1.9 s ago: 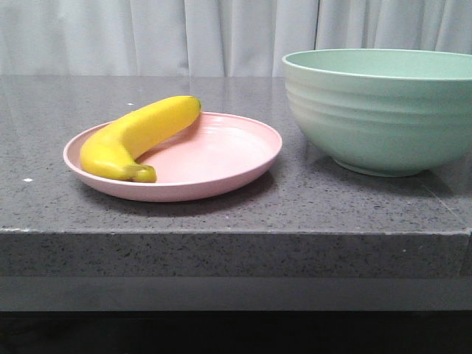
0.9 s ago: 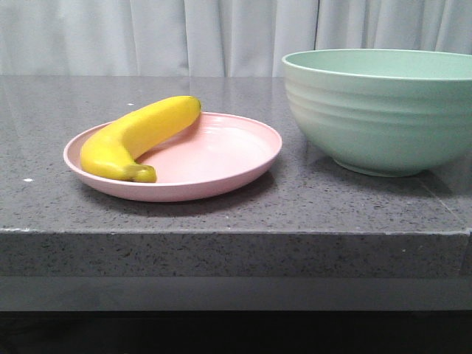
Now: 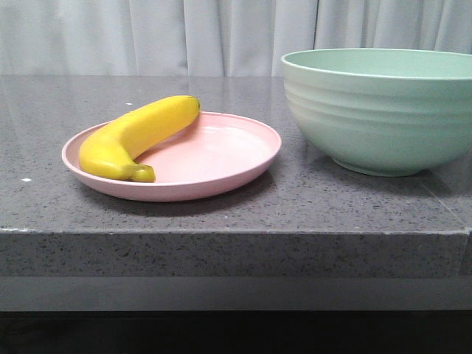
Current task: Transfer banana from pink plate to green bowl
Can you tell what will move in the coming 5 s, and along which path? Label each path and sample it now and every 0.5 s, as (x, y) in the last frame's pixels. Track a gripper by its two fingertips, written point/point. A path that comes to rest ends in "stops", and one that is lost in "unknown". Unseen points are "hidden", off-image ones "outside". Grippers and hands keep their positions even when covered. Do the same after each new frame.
yellow banana: (139, 136) (139, 136) (139, 136) (139, 136) (139, 136) (153, 99) (170, 53) (183, 25) (194, 8) (227, 1) (277, 1)
robot's left gripper: outside outside outside outside/(22, 61) (90, 131)/(133, 134) (98, 157)/(133, 161) (119, 124)/(144, 126) (168, 13)/(196, 7) (186, 3)/outside (186, 1)/outside outside

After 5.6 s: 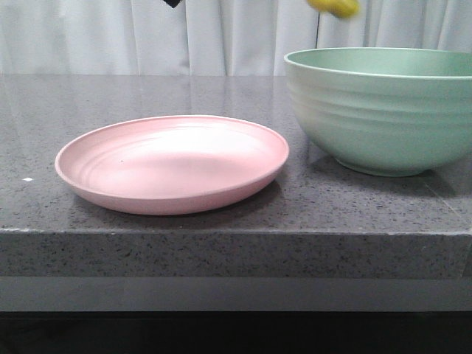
yellow banana: (336, 1) (397, 68) (372, 81) (378, 88) stops
green bowl: (385, 109) (396, 111) (399, 114) (403, 115) stops
robot's left gripper: (171, 3)/outside (171, 3)/outside (171, 3)/outside outside outside outside outside outside outside outside outside

